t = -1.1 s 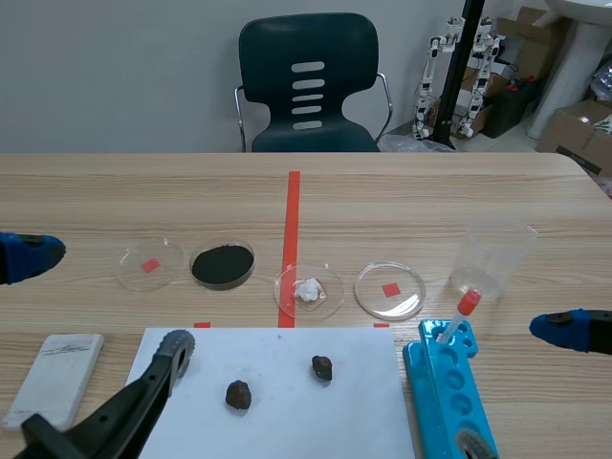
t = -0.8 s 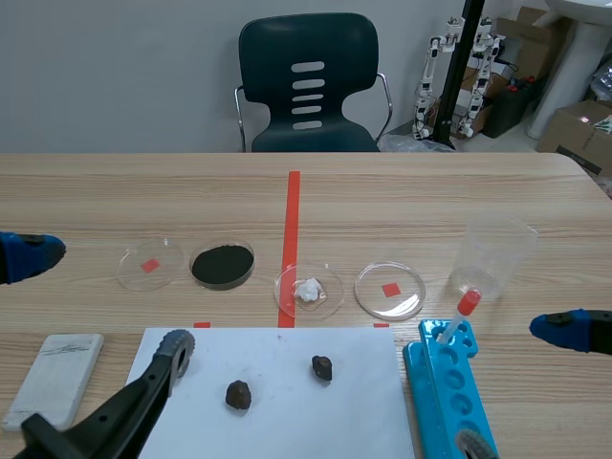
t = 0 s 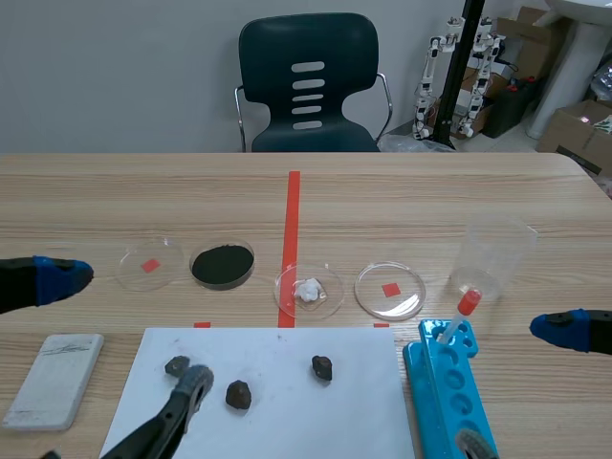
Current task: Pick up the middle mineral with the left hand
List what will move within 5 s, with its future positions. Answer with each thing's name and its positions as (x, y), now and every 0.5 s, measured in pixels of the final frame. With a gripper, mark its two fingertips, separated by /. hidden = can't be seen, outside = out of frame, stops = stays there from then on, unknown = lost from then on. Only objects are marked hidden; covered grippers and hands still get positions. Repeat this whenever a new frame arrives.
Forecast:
robot's left gripper: (87, 282)/(189, 365) (166, 297)/(249, 334) (175, 324)/(257, 344) (185, 336)/(273, 348) (209, 355)/(297, 368) (204, 362)/(291, 369) (213, 362)/(298, 368) (210, 371)/(295, 377) (198, 383)/(281, 384) (209, 387)/(266, 388) (218, 391)/(261, 392)

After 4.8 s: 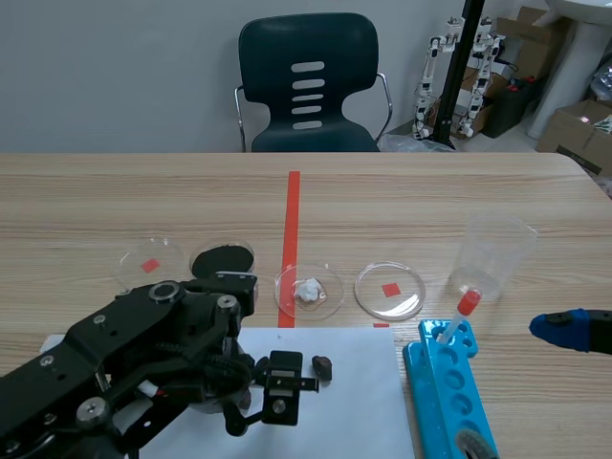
dark brown mineral: hidden hidden hidden hidden hidden (94, 273) (89, 289) (84, 297) stops
robot's left gripper: (210, 391)/(266, 392) (228, 391)/(250, 392) (229, 391)/(249, 392) (234, 339)/(253, 339) (154, 284)/(175, 287) (89, 266)/(112, 273) (69, 292)/(95, 303) stops

